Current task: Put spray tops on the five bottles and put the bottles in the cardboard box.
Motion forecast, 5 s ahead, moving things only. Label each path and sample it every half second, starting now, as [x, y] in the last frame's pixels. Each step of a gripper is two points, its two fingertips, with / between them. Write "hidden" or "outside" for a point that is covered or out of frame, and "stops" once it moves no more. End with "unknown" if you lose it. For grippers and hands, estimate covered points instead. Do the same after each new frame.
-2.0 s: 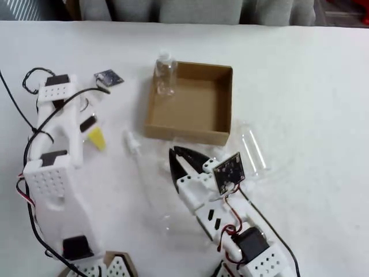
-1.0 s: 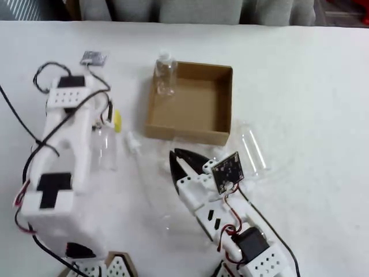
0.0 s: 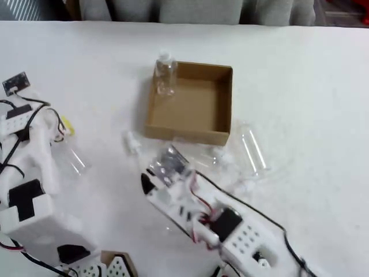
clear plastic bottle: [66, 147] [65, 146] [65, 146] [85, 142] [110, 138] [140, 147] [162, 166] [160, 170] [159, 172] stops
white spray top: [139, 164] hidden hidden hidden hidden [223, 85] [241, 76] [179, 80] [150, 84] [150, 88] [153, 109]
left gripper: [43, 138]/[72, 127] [43, 138]/[71, 126] [43, 138]/[71, 126] [64, 128]/[94, 120] [91, 116]/[122, 113] [127, 121]/[159, 128] [156, 142]/[190, 161] [157, 146]/[189, 169] [156, 148]/[189, 174] [155, 148]/[188, 177] [152, 148]/[185, 177]
right gripper: [142, 173]/[147, 169] [128, 163]/[140, 151] [126, 156]/[139, 143] [144, 133]/[161, 122] [167, 105]/[188, 95] [204, 81]/[238, 73] [215, 72]/[261, 62] [158, 76]/[191, 60] [133, 81]/[159, 63] [134, 84]/[156, 68] [138, 106]/[159, 90]

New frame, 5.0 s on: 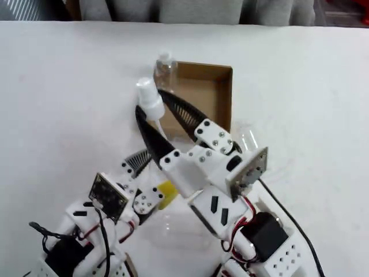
clear plastic bottle: [158, 174] [159, 166] [156, 161] [155, 158] [150, 151] [148, 132] [154, 118] [159, 122] [157, 126] [155, 117] [163, 102]
white spray top: [153, 108] [162, 130] [158, 135] [156, 131] [149, 126] [141, 113] [151, 93] [159, 96] [151, 107] [150, 104] [159, 89]
left gripper: [152, 149]/[184, 178] [152, 138]/[185, 156] [150, 133]/[184, 148] [147, 131]/[182, 146] [140, 126]/[176, 139] [131, 113]/[170, 120] [143, 96]/[177, 105] [150, 100]/[185, 111] [141, 107]/[183, 114] [137, 99]/[178, 103] [148, 85]/[185, 89]
right gripper: [137, 106]/[158, 89] [147, 117]/[176, 94] [165, 117]/[189, 99] [186, 113]/[192, 110] [188, 127]/[193, 124] [176, 152]/[181, 150] [168, 155]/[172, 152] [169, 151]/[173, 149] [173, 148]/[178, 146] [189, 145]/[193, 142] [211, 144]/[216, 143]

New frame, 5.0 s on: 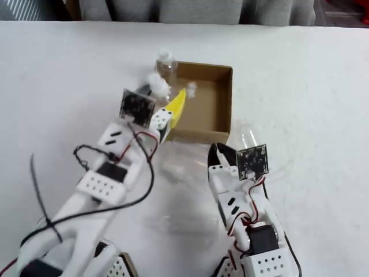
clear plastic bottle: [163, 101] [160, 92] [162, 94] [162, 93] [161, 91] [161, 90] [161, 89] [161, 92] [161, 92] [161, 93] [163, 96]
white spray top: [160, 88] [157, 77] [161, 77] [159, 75] [157, 74] [155, 73] [156, 73] [157, 76] [157, 76] [157, 77] [164, 75]
left gripper: [149, 84]/[185, 88] [148, 74]/[179, 77] [151, 76]/[182, 81] [149, 74]/[180, 79] [147, 73]/[177, 77] [147, 72]/[177, 76] [147, 72]/[178, 73] [148, 74]/[179, 77] [148, 74]/[179, 77] [148, 75]/[179, 78] [148, 77]/[186, 85]

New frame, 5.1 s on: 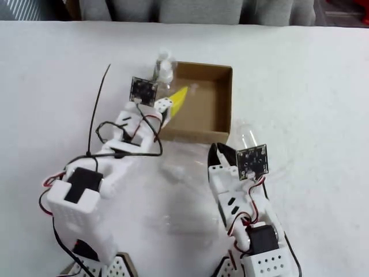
left gripper: [148, 77]/[188, 87] [141, 84]/[183, 94] [134, 91]/[177, 101] [127, 106]/[167, 115] [119, 133]/[148, 141] [136, 146]/[154, 170] [125, 140]/[148, 157] [126, 138]/[149, 157] [168, 152]/[180, 172] [190, 156]/[193, 192] [209, 145]/[212, 184]
right gripper: [213, 144]/[218, 143] [213, 144]/[218, 143] [213, 144]/[218, 143] [245, 150]/[249, 150] [324, 164]/[328, 167] [368, 179]/[368, 184] outside outside outside outside outside

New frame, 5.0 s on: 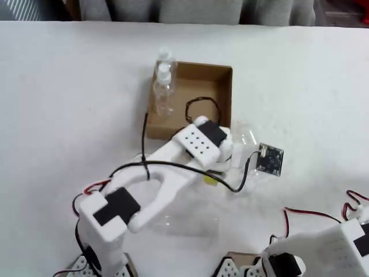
clear plastic bottle: hidden hidden hidden hidden hidden hidden [85, 160] [82, 160] [77, 159] [71, 158] [73, 155]
left gripper: [209, 145]/[212, 184] [203, 142]/[205, 178] [204, 141]/[209, 175] [207, 141]/[214, 172] [210, 140]/[220, 170] [160, 146]/[178, 163] [97, 154]/[124, 156] [68, 157]/[99, 152] [62, 158]/[92, 150] [56, 158]/[85, 148] [58, 154]/[87, 144]
right gripper: outside outside outside outside outside outside [274, 144]/[291, 141] [251, 154]/[267, 147] [212, 169]/[227, 157] [173, 184]/[187, 166] [171, 174]/[182, 162]

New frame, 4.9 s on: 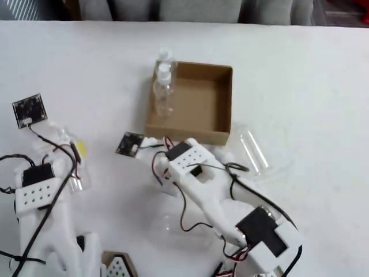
clear plastic bottle: [70, 158] [82, 148] [129, 140] [155, 135] [151, 134] [148, 133] [148, 133] [148, 133] [147, 132] [141, 129] [142, 120]
white spray top: hidden hidden [266, 46] [244, 47] [202, 50] [165, 54] [156, 69] [145, 99] [145, 107] [136, 106] [135, 93]
left gripper: [55, 158]/[84, 147] [67, 142]/[96, 135] [115, 128]/[149, 133] [142, 122]/[178, 133] [138, 122]/[173, 131] [134, 121]/[170, 129] [134, 121]/[170, 130] [134, 121]/[170, 130] [134, 121]/[168, 129] [128, 116]/[161, 122] [130, 109]/[160, 111]
right gripper: [166, 184]/[176, 173] [183, 146]/[197, 135] [225, 77]/[248, 69] [227, 41]/[255, 33] [186, 44]/[214, 34] [150, 48]/[176, 37] [143, 64]/[165, 53] [133, 99]/[155, 85] [148, 106]/[178, 83] [170, 138]/[181, 131] [154, 159]/[158, 156]

